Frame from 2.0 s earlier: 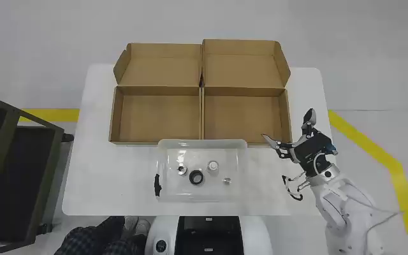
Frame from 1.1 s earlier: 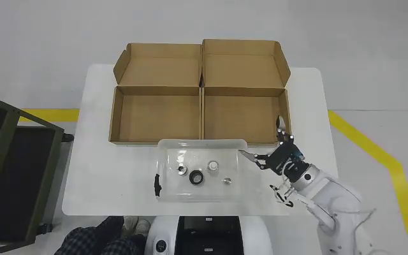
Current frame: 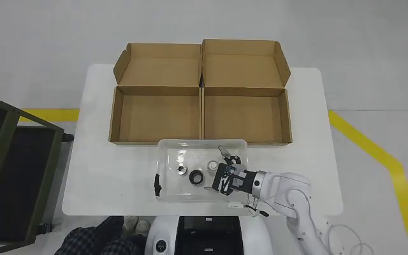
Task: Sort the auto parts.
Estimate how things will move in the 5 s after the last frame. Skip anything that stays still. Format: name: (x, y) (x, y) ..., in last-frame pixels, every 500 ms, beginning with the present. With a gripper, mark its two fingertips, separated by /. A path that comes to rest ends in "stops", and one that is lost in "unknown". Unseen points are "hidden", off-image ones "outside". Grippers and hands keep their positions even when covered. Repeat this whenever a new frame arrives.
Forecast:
white plastic bottle: (213, 168) (213, 168) (214, 167) (206, 160) (204, 150) (207, 139) (212, 129) (217, 119) (222, 113) stops
robot's right gripper: (205, 192)/(217, 149) (206, 184)/(217, 152) (208, 173)/(211, 161) (202, 167)/(207, 152) (197, 158)/(203, 141) (213, 142)/(219, 121) (223, 133)/(230, 111) (210, 127)/(218, 111) (216, 116)/(225, 105) (216, 111)/(224, 102) (213, 111)/(221, 104)

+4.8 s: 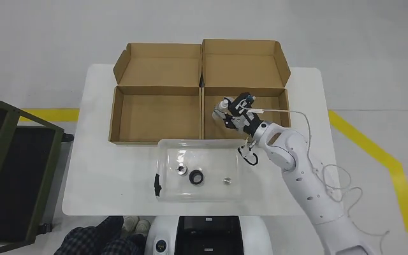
robot's right gripper: (214, 111)/(222, 103) (214, 111)/(221, 103) (210, 117)/(227, 100) (205, 128)/(231, 94) (196, 170)/(212, 125) (211, 186)/(221, 143) (224, 193)/(230, 150) (226, 192)/(228, 153) (225, 192)/(224, 160) (226, 190)/(225, 167) (228, 189)/(226, 172)

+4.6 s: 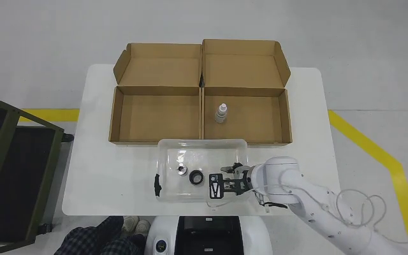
small metal part with yellowish end: (227, 181) (224, 179) (221, 177) (217, 175) (203, 163) (189, 152) (187, 140) (194, 136) (191, 133) (217, 113) (238, 114)
robot's right gripper: (226, 190)/(225, 169) (227, 188)/(226, 174) (227, 183)/(226, 177) (218, 179)/(217, 173) (201, 170)/(202, 163) (182, 160)/(184, 152) (186, 147)/(189, 137) (194, 145)/(197, 133) (190, 140)/(193, 130) (220, 112)/(224, 106) (236, 117)/(240, 112)

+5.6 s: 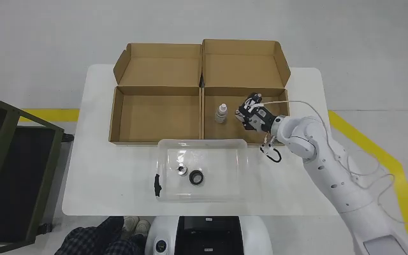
black hollow cylinder: (196, 177) (196, 177) (196, 177) (196, 177) (196, 177) (196, 177) (196, 177) (196, 177) (196, 177) (193, 175) (187, 167)
robot's right gripper: (235, 116)/(238, 112) (233, 117)/(236, 113) (229, 115)/(238, 104) (222, 132)/(231, 114) (207, 175)/(210, 154) (201, 187)/(203, 166) (198, 190)/(199, 168) (196, 191)/(197, 167) (193, 188)/(194, 168) (192, 187)/(192, 169) (185, 178)/(187, 156)

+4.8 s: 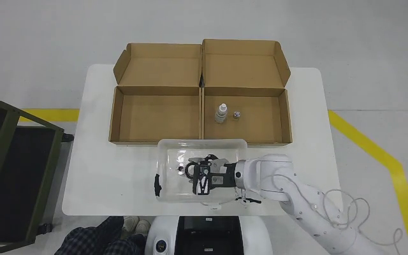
black hollow cylinder: (193, 170) (180, 162) (183, 143) (188, 126) (189, 122) (182, 128) (181, 122) (179, 116) (178, 115) (178, 117) hidden
robot's right gripper: (190, 182)/(191, 161) (173, 175)/(177, 150) (169, 156)/(179, 126) (175, 145)/(191, 110) (181, 133)/(196, 99) (170, 143)/(180, 117) (166, 133)/(175, 111) (170, 125)/(178, 107) (171, 120)/(180, 104) (173, 122)/(181, 107) (175, 125)/(183, 111)

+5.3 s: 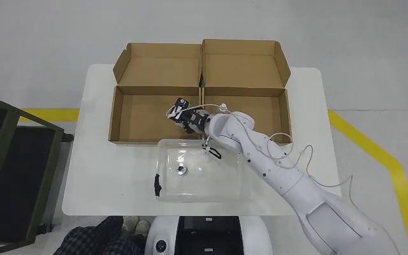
silver metal bushing: (182, 170) hidden hidden hidden hidden hidden hidden hidden (156, 167) (145, 153) (152, 143)
robot's right gripper: (176, 126)/(186, 107) (164, 130)/(177, 100) (162, 161)/(170, 123) (172, 190)/(176, 153) (176, 186)/(180, 153) (178, 182)/(181, 158) (178, 176)/(179, 165) (172, 177)/(173, 164) (150, 176)/(152, 160) (135, 165)/(139, 145) (150, 154)/(157, 130)

